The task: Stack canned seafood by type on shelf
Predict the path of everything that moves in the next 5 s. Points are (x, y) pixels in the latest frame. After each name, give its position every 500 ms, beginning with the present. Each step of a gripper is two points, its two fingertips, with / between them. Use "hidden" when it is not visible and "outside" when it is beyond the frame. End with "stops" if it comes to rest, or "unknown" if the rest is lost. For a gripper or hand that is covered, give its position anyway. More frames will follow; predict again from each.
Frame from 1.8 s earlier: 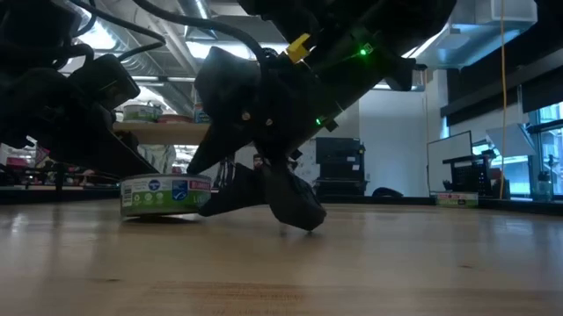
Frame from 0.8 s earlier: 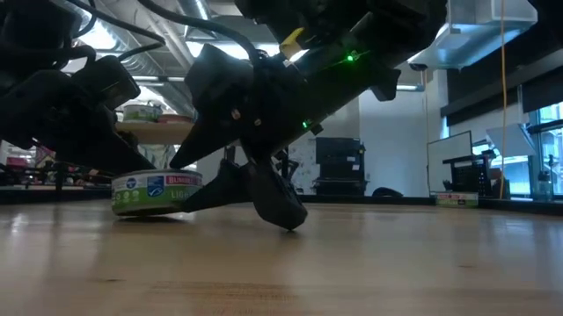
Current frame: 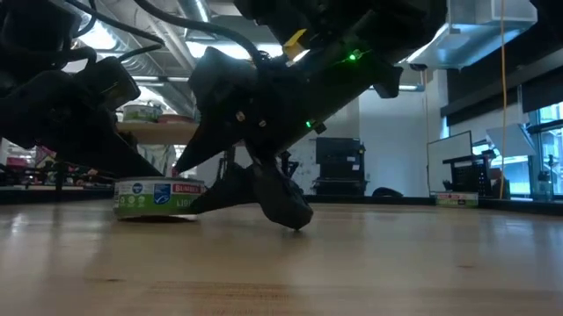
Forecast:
green tuna can: (159, 198) (163, 196) (166, 192) (169, 193) (170, 190) (170, 188) (171, 182) (173, 180) (173, 179) (170, 178) (167, 158)
robot's left gripper: (163, 185)/(155, 180) (166, 187)/(164, 183) (166, 189)/(166, 183) (166, 190)/(167, 182) (166, 190)/(168, 182) (167, 188)/(170, 180) (171, 173)/(170, 164) (181, 154)/(173, 146) (161, 140)/(134, 146) (166, 163)/(141, 183) (167, 161)/(156, 170)
robot's right gripper: (195, 209)/(185, 171) (200, 218)/(189, 181) (201, 220)/(192, 185) (197, 216)/(192, 184) (196, 205)/(188, 172) (196, 205)/(195, 184) (197, 192)/(196, 174) (198, 192)/(199, 175) (198, 191)/(199, 174) (193, 188)/(195, 172) (186, 183)/(191, 166)

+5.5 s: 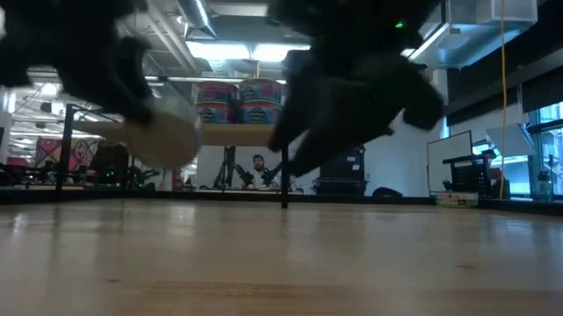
green tuna can: (165, 132) (134, 68) (142, 68) (134, 80) (125, 93) (115, 106) (110, 113) stops
robot's left gripper: (162, 121)/(153, 128) (136, 52)/(132, 55) (143, 55)/(141, 60) (138, 68)/(137, 75) (118, 89)/(118, 96) (120, 102)/(120, 110) (118, 108)/(117, 118) (164, 63)/(161, 50) (165, 86)/(150, 65) (152, 139)/(134, 128) (152, 140)/(134, 128)
robot's right gripper: (285, 171)/(270, 148) (336, 232)/(321, 207) (326, 229)/(313, 205) (327, 231)/(314, 208) (321, 228)/(309, 205) (319, 227)/(307, 203) (319, 226)/(307, 203) (316, 225)/(305, 202) (380, 163)/(374, 150) (400, 149)/(400, 143) (426, 159)/(427, 157)

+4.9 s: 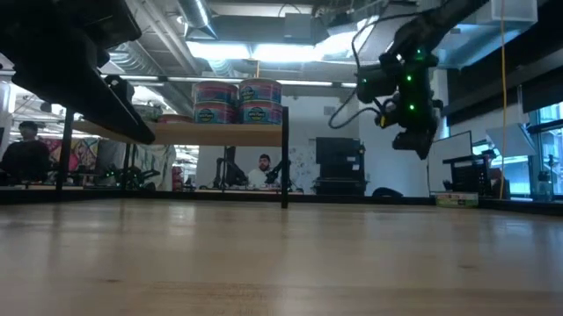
green tuna can: (457, 199) (457, 199) (442, 200) (428, 200) (381, 202) (335, 204) (290, 206) (249, 207) (221, 207) (214, 206) (208, 205)
robot's left gripper: (152, 139)/(134, 128) (152, 140)/(134, 128) (152, 140)/(134, 128) (153, 139)/(135, 128) (152, 139)/(135, 127) (152, 140)/(135, 127) (176, 133)/(164, 118) (207, 154)/(200, 147) (208, 181)/(204, 181) (195, 190)/(193, 189) (189, 190)/(188, 189)
robot's right gripper: (423, 156)/(424, 153) (442, 176)/(443, 176) (440, 191)/(441, 191) (419, 195)/(419, 195) (392, 196)/(392, 196) (349, 207)/(349, 207) (276, 212)/(276, 211) (225, 140)/(225, 140) (265, 140)/(264, 140) (267, 153)/(267, 153) (254, 174)/(247, 164)

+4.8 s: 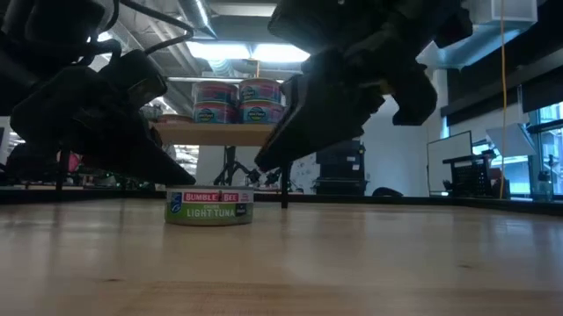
green tuna can: (209, 205) (207, 204) (204, 202) (203, 202) (202, 201) (198, 197) (193, 192) (189, 190) (185, 187) (185, 184) (187, 182)
robot's left gripper: (187, 191)/(186, 190) (193, 190)/(193, 189) (184, 188)/(184, 188) (184, 186)/(184, 186) (185, 185)/(185, 184) (186, 184)/(186, 183) (188, 182)/(188, 181) (189, 183)/(188, 176) (187, 165)/(183, 155) (197, 156)/(187, 148) (185, 145)/(162, 155)
robot's right gripper: (262, 163)/(261, 161) (244, 191)/(230, 158) (239, 215)/(227, 173) (245, 224)/(226, 178) (249, 244)/(224, 200) (231, 234)/(215, 201) (225, 227)/(216, 205) (223, 226)/(214, 204) (216, 207)/(212, 187) (218, 204)/(216, 186) (215, 200)/(215, 182)

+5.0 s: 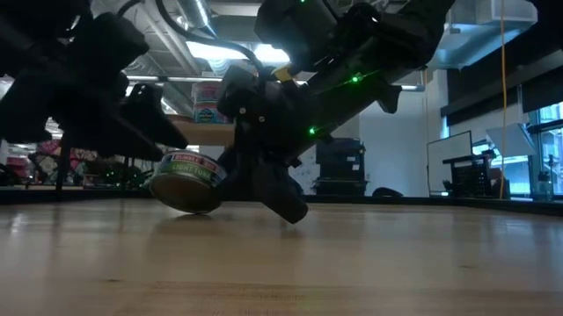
green tuna can: (187, 182) (186, 180) (172, 146) (149, 90) (137, 59) (130, 69) (119, 85) (121, 96) stops
robot's left gripper: (185, 145)/(162, 155) (187, 169)/(165, 193) (186, 159)/(177, 169) (156, 82)/(150, 86) (142, 53)/(142, 58) (130, 58)/(130, 64) (120, 85)/(117, 92) (124, 91)/(121, 101) (122, 88)/(117, 98) (113, 83)/(107, 94) (133, 70)/(131, 76)
robot's right gripper: (215, 200)/(215, 182) (211, 195)/(212, 178) (220, 186)/(221, 164) (297, 179)/(290, 157) (302, 209)/(298, 185) (299, 208)/(294, 185) (292, 204)/(291, 182) stops

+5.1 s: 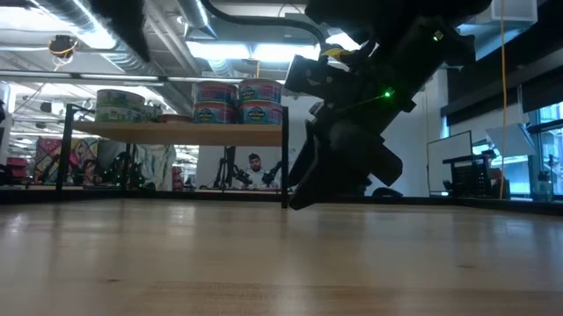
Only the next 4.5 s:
green tuna can: hidden hidden hidden hidden hidden (371, 213) (269, 208) (267, 207) (270, 207) (274, 206)
robot's left gripper: (147, 63)/(146, 65) (188, 52)/(180, 43) (195, 105)/(187, 102) (190, 114)/(182, 112) (191, 114)/(184, 110) (190, 115)/(185, 110) (191, 141)/(189, 134) (235, 158)/(232, 152) (259, 185)/(261, 185) (263, 185)/(262, 187)
robot's right gripper: (291, 203)/(290, 181) (437, 159)/(396, 155) outside outside outside/(548, 219) (371, 228)/(363, 219) (257, 208)/(261, 202) (313, 135)/(303, 134) (330, 153)/(317, 149) (308, 165)/(296, 158)

